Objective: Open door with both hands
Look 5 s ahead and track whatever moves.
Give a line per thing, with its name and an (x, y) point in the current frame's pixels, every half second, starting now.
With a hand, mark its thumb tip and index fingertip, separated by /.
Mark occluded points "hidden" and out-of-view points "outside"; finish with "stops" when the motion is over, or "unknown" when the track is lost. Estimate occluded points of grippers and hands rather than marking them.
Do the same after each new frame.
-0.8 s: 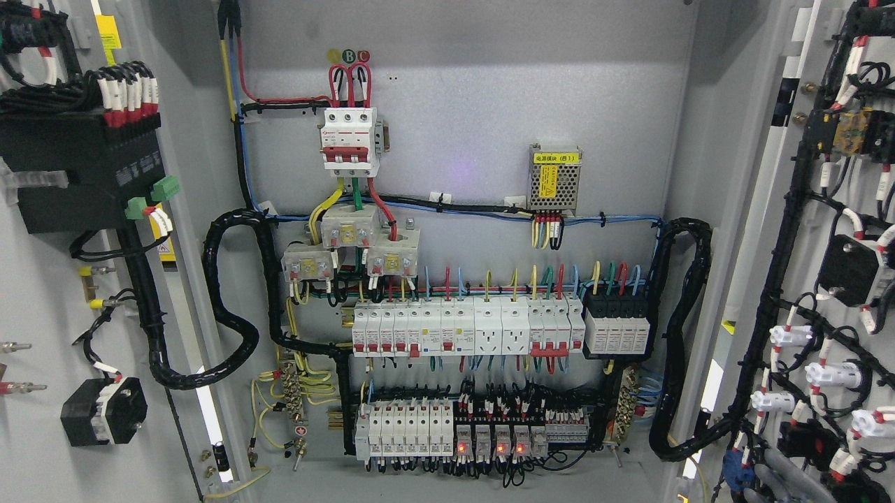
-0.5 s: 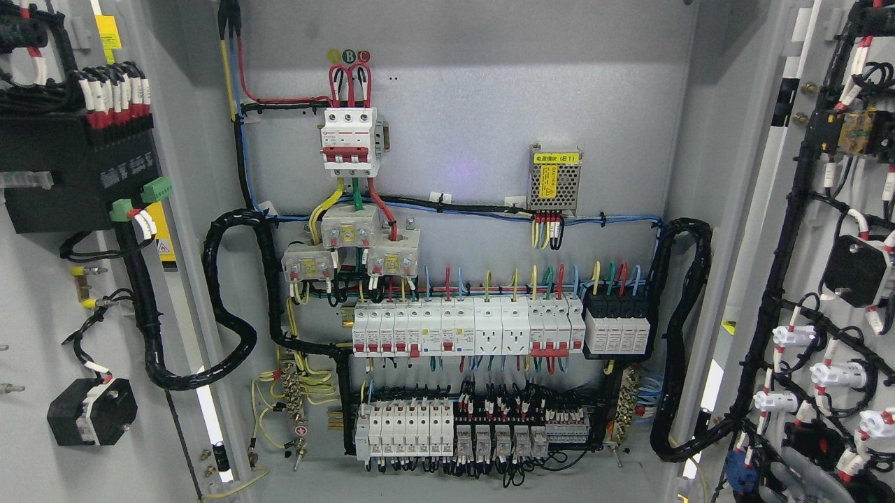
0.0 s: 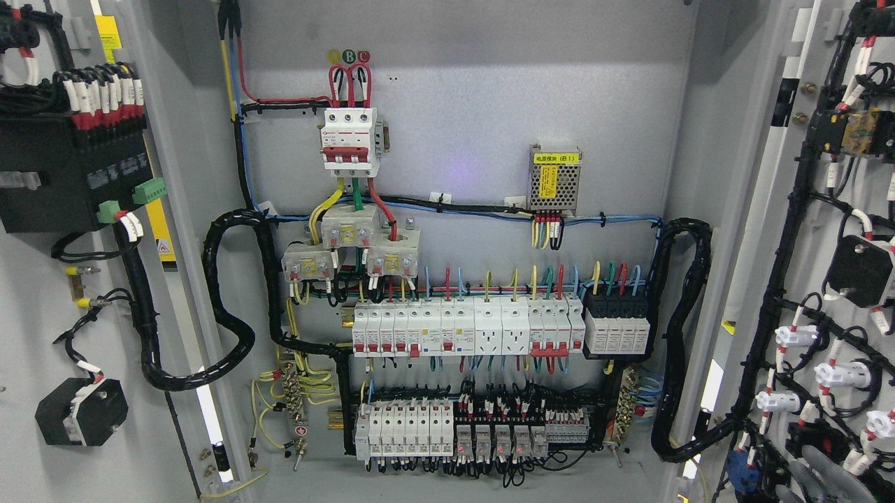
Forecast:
grey cabinet door with black meter and wiring: (78, 267) (74, 268) (69, 269) (66, 271) stops
left robot hand: outside outside outside outside outside (0, 502)/(25, 491) (1, 498)/(28, 488) (2, 490)/(30, 484) (3, 482)/(31, 481) (4, 476)/(32, 479) outside
right robot hand: (859, 496)/(805, 449) (875, 496)/(823, 449) (889, 498)/(851, 455) (893, 501)/(874, 474) outside outside outside outside outside outside outside

